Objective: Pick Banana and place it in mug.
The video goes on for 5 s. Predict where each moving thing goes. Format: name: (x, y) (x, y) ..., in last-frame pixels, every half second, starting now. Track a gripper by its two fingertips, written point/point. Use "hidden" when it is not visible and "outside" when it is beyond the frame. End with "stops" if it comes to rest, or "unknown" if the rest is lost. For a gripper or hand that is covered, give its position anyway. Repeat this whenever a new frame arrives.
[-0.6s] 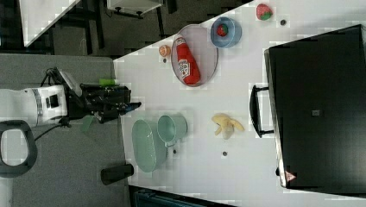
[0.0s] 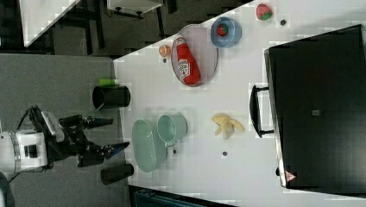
peeled yellow plush banana: (227, 125) (227, 125) (227, 125) (227, 125) (223, 124) (210, 121) (197, 118) (177, 117) (136, 120) (141, 122) (146, 124)
black robot gripper: (129, 144)/(113, 121) (169, 136)/(157, 123) (208, 128)/(202, 125) (227, 127)/(218, 126) (232, 127)/(218, 126) (219, 125)/(207, 124) (206, 122)/(197, 122) (186, 122)/(178, 121) (147, 125)/(138, 125) (151, 127)/(143, 127) (155, 129)/(148, 129)

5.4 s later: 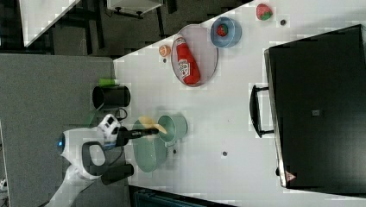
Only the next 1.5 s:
peeled yellow plush banana: (151, 126) (159, 126) (167, 126) (171, 126)
black robot gripper: (158, 131)/(153, 131) (154, 129)/(144, 127) (149, 127)/(136, 124) (147, 126)/(131, 122)

